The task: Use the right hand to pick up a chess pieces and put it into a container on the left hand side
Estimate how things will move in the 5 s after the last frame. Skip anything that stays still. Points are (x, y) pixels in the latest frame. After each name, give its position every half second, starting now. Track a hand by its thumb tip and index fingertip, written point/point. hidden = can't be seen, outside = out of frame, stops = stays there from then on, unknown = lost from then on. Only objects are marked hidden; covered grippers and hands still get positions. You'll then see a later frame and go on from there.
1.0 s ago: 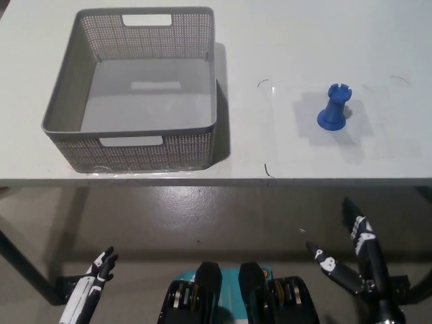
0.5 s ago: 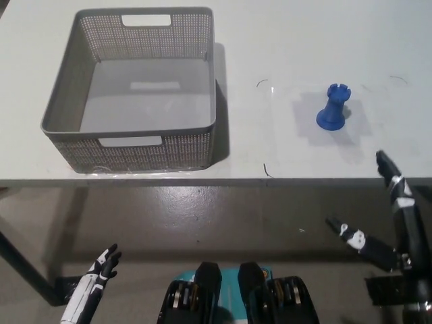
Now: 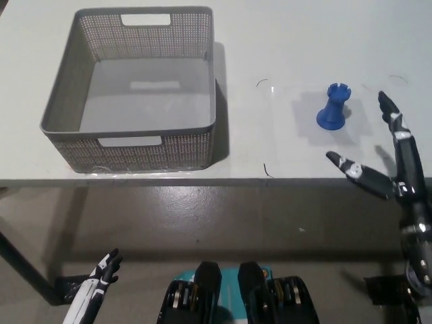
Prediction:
blue rook chess piece: (334, 108) (334, 108) (334, 108) (334, 108) (338, 111) (346, 118) (330, 84) (272, 24) (180, 31) (160, 51) (161, 94)
left robot hand: (121, 259)/(117, 250) (121, 260)/(117, 251) (121, 261)/(116, 252) (121, 262)/(116, 253) (121, 261)/(117, 253) (123, 259)/(119, 250) (123, 259)/(119, 250) (123, 260)/(119, 251) (125, 262)/(121, 253) (130, 263)/(126, 255) (131, 262)/(127, 254)
right robot hand: (328, 154)/(381, 92) (317, 112)/(361, 65) (310, 110)/(351, 72) (309, 107)/(349, 74) (316, 105)/(346, 76) (332, 103)/(340, 81) (312, 74)/(324, 51) (254, 12)/(265, 0) (157, 16)/(153, 0) (137, 36)/(133, 6) (124, 66)/(143, 22)

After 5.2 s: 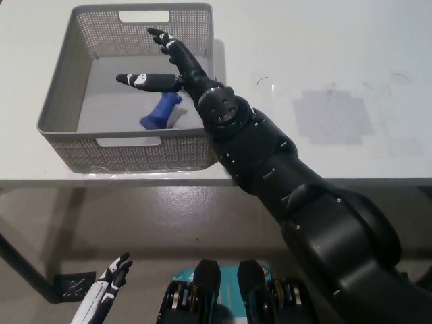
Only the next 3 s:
left robot hand: (131, 262)/(128, 254) (132, 263)/(129, 254) (133, 265)/(129, 257) (130, 271)/(126, 263) (122, 273)/(118, 265) (116, 274)/(111, 266) (115, 264)/(110, 256)
right robot hand: (117, 78)/(149, 30) (138, 43)/(171, 0) (187, 8)/(246, 0) (267, 109)/(316, 43) (306, 219)/(354, 150) (306, 285)/(344, 232) (305, 304)/(341, 253)

